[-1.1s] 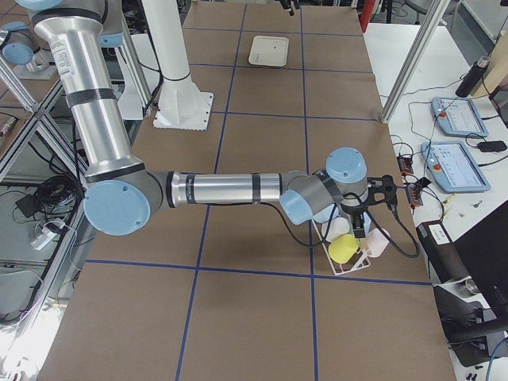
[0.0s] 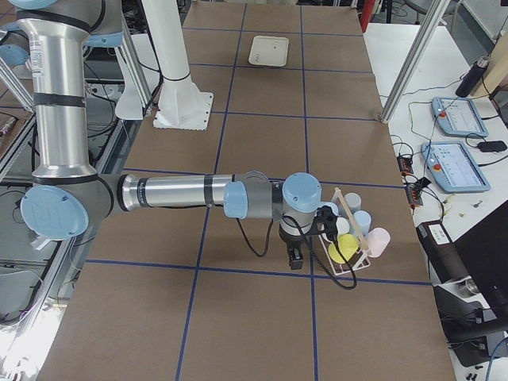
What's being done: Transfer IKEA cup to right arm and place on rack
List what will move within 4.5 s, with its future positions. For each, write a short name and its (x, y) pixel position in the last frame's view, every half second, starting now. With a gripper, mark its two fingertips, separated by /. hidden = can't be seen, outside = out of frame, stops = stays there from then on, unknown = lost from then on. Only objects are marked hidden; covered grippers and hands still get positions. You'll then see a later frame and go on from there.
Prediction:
robot's right gripper: (288, 234)/(294, 263) (284, 227)/(288, 254) (293, 215)/(299, 241) (289, 206)/(295, 233) (287, 202)/(294, 228) (288, 197)/(295, 222) (289, 194)/(297, 219) (289, 193)/(297, 218) stops

